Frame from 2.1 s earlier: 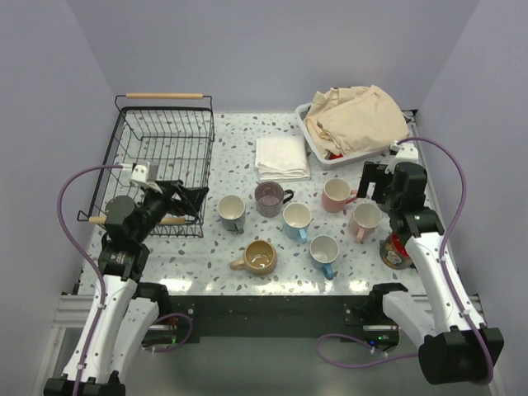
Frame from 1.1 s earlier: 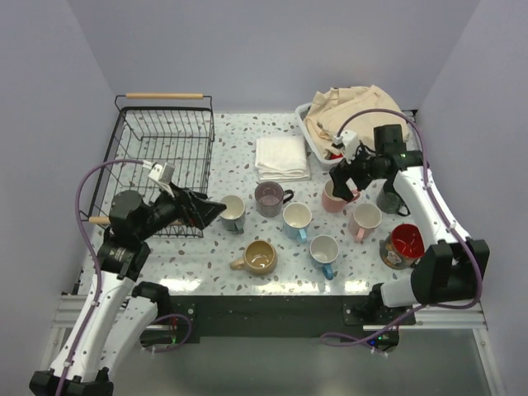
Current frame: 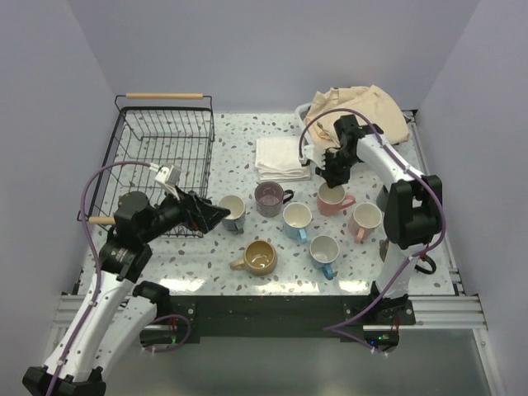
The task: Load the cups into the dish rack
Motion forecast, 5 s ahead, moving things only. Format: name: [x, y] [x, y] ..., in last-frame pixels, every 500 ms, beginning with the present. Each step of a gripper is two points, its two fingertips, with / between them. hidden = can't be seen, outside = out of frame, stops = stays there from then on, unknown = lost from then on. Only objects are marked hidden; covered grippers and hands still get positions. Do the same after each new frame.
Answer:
salmon pink mug: [332, 199] [322, 178] [305, 146] [298, 147] [292, 150] [257, 150] [186, 133] [157, 129] [151, 136] stops
robot's left gripper: [212, 201]/[229, 210] [221, 194]/[235, 201] [279, 187]/[292, 195] [300, 172]/[311, 175] [309, 170]/[309, 170] [268, 172]/[269, 173] [197, 141]/[200, 140] [159, 151]/[162, 149] [153, 151]/[156, 150] stops
robot's right gripper: [330, 186]/[330, 185] [326, 165]/[327, 164] [323, 139]/[324, 139] [313, 145]/[313, 145] [311, 147]/[311, 147] [309, 161]/[317, 153] [312, 189]/[328, 174] [319, 192]/[337, 173] [318, 194]/[336, 175] stops

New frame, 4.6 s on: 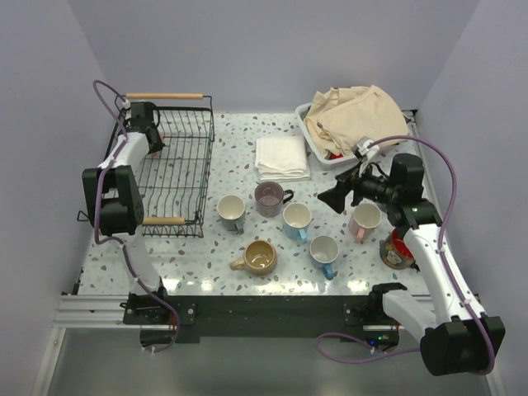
mauve mug with black handle: [271, 199] [271, 199] [271, 199] [271, 199] [271, 199] [271, 199] [271, 199] [269, 200] [281, 161] [293, 130] [298, 144]
robot's left gripper: [152, 150]/[154, 149] [151, 145]/[154, 144] [142, 142]/[157, 138] [134, 136]/[154, 129] [161, 170]/[185, 166] [173, 184]/[196, 190] [181, 193]/[200, 197] [184, 192]/[202, 196] [193, 186]/[206, 189] [245, 180]/[253, 186] [303, 182]/[312, 185]
robot's right gripper: [319, 195]/[336, 177] [320, 194]/[339, 177] [322, 193]/[341, 176] [323, 195]/[341, 177] [306, 200]/[317, 177] [272, 199]/[278, 173] [267, 191]/[270, 171] [267, 189]/[267, 188] [274, 148]/[275, 147] [303, 127]/[304, 127] [304, 143]/[304, 143]

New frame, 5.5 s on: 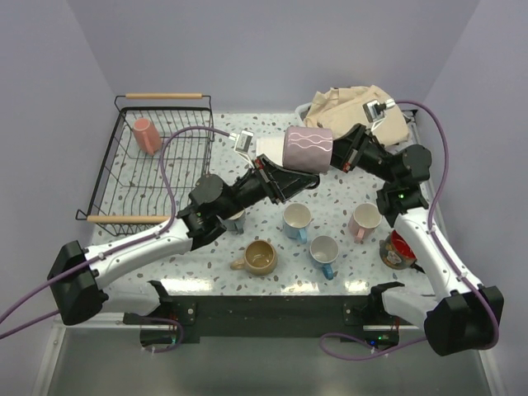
mauve mug with black handle: [308, 151] [257, 142] [205, 132] [181, 134] [175, 136] [171, 135] stops
robot's left gripper: [315, 175]/[316, 175] [278, 172]/[279, 173] [211, 152]/[214, 152] [174, 148]/[177, 147] [177, 155]/[180, 154] [171, 147]/[174, 146] [164, 147]/[175, 145] [152, 131]/[172, 125] [168, 165]/[190, 164] [184, 183]/[204, 188] [181, 180]/[203, 187]
robot's right gripper: [306, 148]/[306, 148] [310, 157]/[313, 149] [319, 184]/[330, 173] [322, 187]/[336, 173] [323, 187]/[337, 175] [322, 188]/[337, 176] [323, 188]/[338, 176] [323, 193]/[337, 178] [321, 203]/[334, 183] [307, 211]/[318, 187] [304, 211]/[315, 188]

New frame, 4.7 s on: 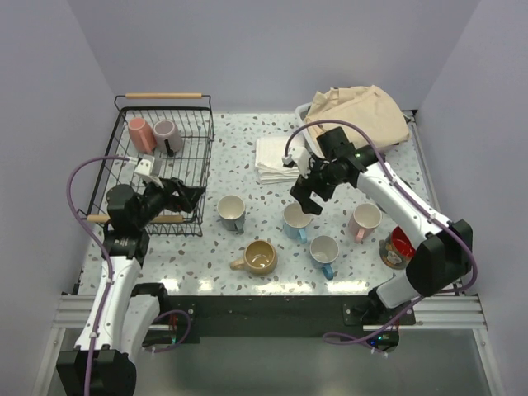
light blue mug: [297, 221] [297, 221] [296, 220] [293, 178] [299, 150] [293, 162] [294, 165] [242, 155] [202, 137] [177, 125] [186, 126]
robot's left gripper: [183, 181]/[204, 187] [181, 180]/[202, 187] [181, 179]/[202, 186] [202, 176]/[216, 182] [280, 185]/[284, 186] [310, 183]/[310, 181] [310, 189]/[310, 189] [249, 174]/[251, 174] [205, 158]/[209, 158] [175, 142]/[179, 142] [186, 144]/[190, 144]
robot's right gripper: [305, 211]/[316, 186] [301, 214]/[310, 194] [300, 208]/[300, 207] [295, 171]/[296, 169] [314, 135]/[315, 133] [306, 147]/[307, 146] [309, 157]/[311, 152] [310, 188]/[323, 157] [317, 198]/[334, 178] [322, 197]/[341, 176] [323, 198]/[342, 175]

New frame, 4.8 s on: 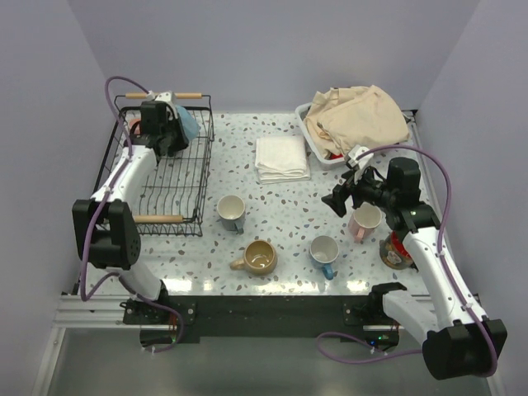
light blue mug: [184, 125] [188, 129] [191, 132] stops
dark grey-green mug: hidden hidden hidden hidden hidden [394, 196] [394, 196] [394, 196] [392, 194] [392, 176] [375, 154]
robot's left gripper: [183, 141]/[187, 141] [189, 147]/[193, 147] [191, 147]/[194, 147] [187, 142]/[197, 141] [163, 131]/[185, 129] [175, 174]/[199, 178] [183, 183]/[206, 191] [183, 182]/[206, 190] [183, 182]/[206, 190] [187, 181]/[209, 191] [214, 172]/[227, 183]
robot's right gripper: [323, 198]/[342, 175] [323, 198]/[342, 176] [323, 200]/[342, 177] [324, 200]/[342, 177] [328, 199]/[347, 178] [370, 192]/[397, 182] [388, 191]/[413, 183] [400, 190]/[419, 181] [399, 188]/[405, 186] [401, 182]/[403, 181] [389, 151]/[391, 151]

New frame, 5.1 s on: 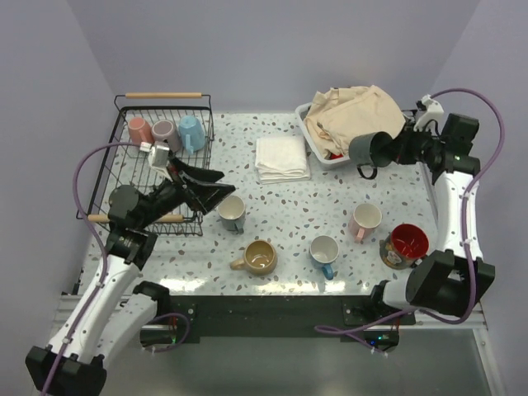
dark grey-green mug: [371, 151] [325, 145] [306, 145] [305, 148] [249, 143] [174, 139] [148, 157] stops
robot's left gripper: [223, 173]/[234, 185] [295, 184]/[300, 188] [317, 169]/[321, 171] [322, 169]/[322, 169] [266, 162]/[268, 162] [178, 146]/[181, 145] [152, 172]/[155, 170] [148, 175]/[151, 174] [145, 171]/[148, 170] [141, 167]/[153, 162] [133, 158]/[152, 147]
robot's right gripper: [382, 149]/[383, 149] [324, 131]/[325, 131] [311, 141]/[311, 141] [309, 141]/[310, 141] [309, 158]/[318, 143] [326, 174]/[340, 165] [327, 180]/[343, 168] [328, 180]/[344, 167] [328, 181]/[345, 169] stops

